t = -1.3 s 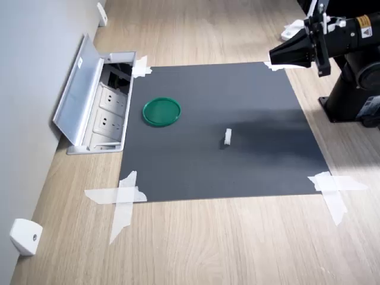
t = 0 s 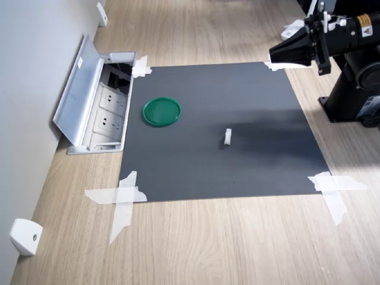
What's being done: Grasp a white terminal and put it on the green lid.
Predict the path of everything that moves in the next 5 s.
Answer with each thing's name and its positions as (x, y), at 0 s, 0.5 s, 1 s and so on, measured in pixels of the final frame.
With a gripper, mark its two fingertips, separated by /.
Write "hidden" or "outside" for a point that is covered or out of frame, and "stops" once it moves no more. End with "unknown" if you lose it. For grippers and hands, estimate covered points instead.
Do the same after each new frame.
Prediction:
white terminal: (228, 137) (228, 137) (228, 137) (228, 137) (228, 137) (228, 137) (228, 137) (228, 137) (228, 137) (199, 114) (174, 97)
black robot gripper: (271, 59)/(270, 54) (265, 60)/(262, 56) (258, 61)/(255, 58) (257, 76)/(248, 67) (251, 112)/(236, 95) (244, 135)/(228, 115) (238, 142)/(224, 122) (233, 148)/(222, 129) (230, 145)/(225, 135) (201, 121)/(197, 111) (175, 103)/(172, 94)

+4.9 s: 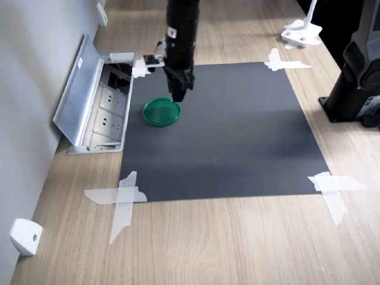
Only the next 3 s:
white terminal: (176, 95) (164, 106) stops
black robot gripper: (178, 101)/(175, 91) (166, 112)/(163, 102) (164, 112)/(160, 100) (157, 89)/(151, 76) (156, 48)/(152, 41) (200, 22)/(197, 16) (252, 35)/(250, 29)

